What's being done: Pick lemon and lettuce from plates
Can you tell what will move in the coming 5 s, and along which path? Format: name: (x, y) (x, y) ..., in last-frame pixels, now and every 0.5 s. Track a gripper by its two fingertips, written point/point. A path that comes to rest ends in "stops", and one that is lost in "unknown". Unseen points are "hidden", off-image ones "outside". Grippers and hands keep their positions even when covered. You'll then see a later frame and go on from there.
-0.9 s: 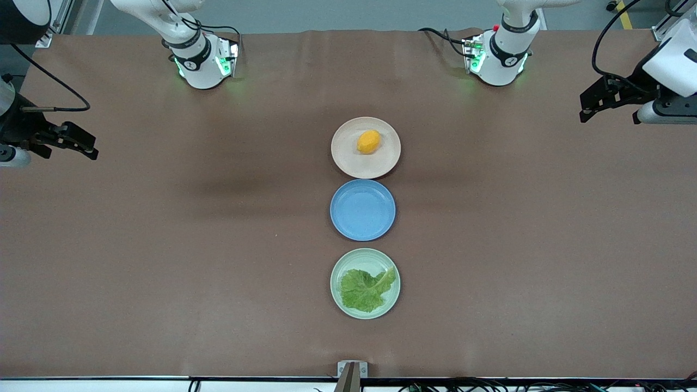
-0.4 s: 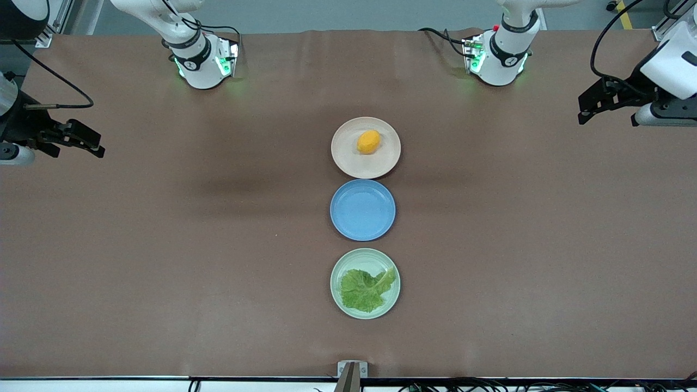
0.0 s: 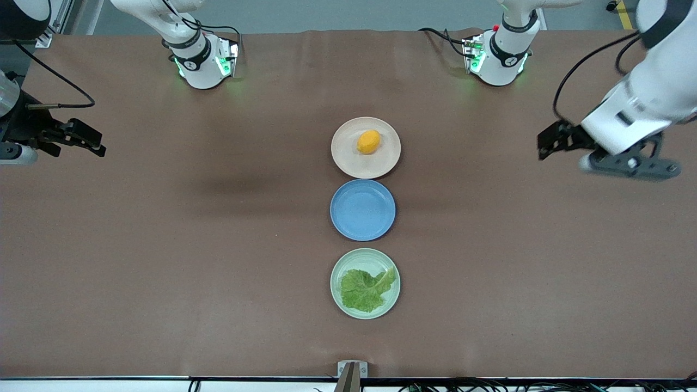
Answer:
yellow lemon: (369, 142) (369, 142) (369, 142) (369, 142) (369, 142) (369, 142) (369, 142) (358, 149) (323, 174) (286, 197) (236, 214)
green lettuce leaf: (366, 290) (366, 290) (366, 290) (366, 290) (366, 290) (366, 290) (367, 295) (387, 291) (448, 264) (497, 240) (500, 233)
robot's left gripper: (544, 154)/(590, 160) (450, 215)/(489, 226) (393, 251)/(423, 265) (370, 266)/(392, 278) (369, 273)/(385, 283) (371, 277)/(382, 285) (375, 284)/(376, 285) (391, 285)/(392, 285) (476, 251)/(477, 251) (513, 224)/(514, 224) (519, 215)/(520, 215)
robot's right gripper: (61, 153)/(102, 153) (59, 150)/(101, 150) (77, 162)/(116, 162) (155, 149)/(188, 160) (286, 126)/(312, 143) (342, 129)/(362, 147) (357, 134)/(376, 152) (364, 136)/(377, 147) (349, 151)/(363, 162) (270, 196)/(288, 202) (204, 219)/(223, 220)

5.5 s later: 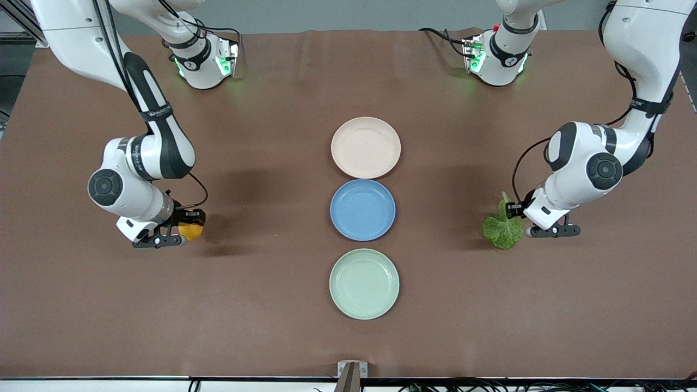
robot's left gripper: (509, 216)/(520, 215) (516, 218)/(550, 212) (564, 209)/(605, 200) (587, 176)/(637, 172) (589, 146)/(641, 145) (580, 133)/(628, 133) (567, 130)/(614, 131) (569, 145)/(615, 146) stops
robot's right gripper: (182, 224)/(200, 223) (183, 221)/(201, 219) (187, 220)/(204, 218) (184, 218)/(207, 215) (160, 222)/(190, 217) (111, 218)/(147, 214) (71, 209)/(111, 207) (61, 203)/(101, 201) (57, 201)/(98, 200) (59, 180)/(100, 178) (55, 163)/(96, 161)

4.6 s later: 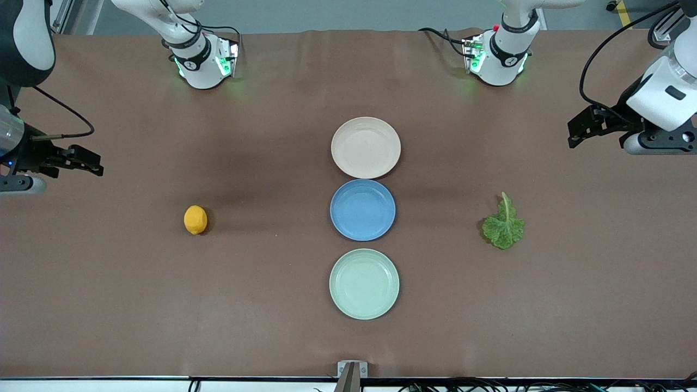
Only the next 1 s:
robot's right gripper: (59, 175)/(100, 173) (54, 163)/(96, 161) (51, 162)/(94, 160)

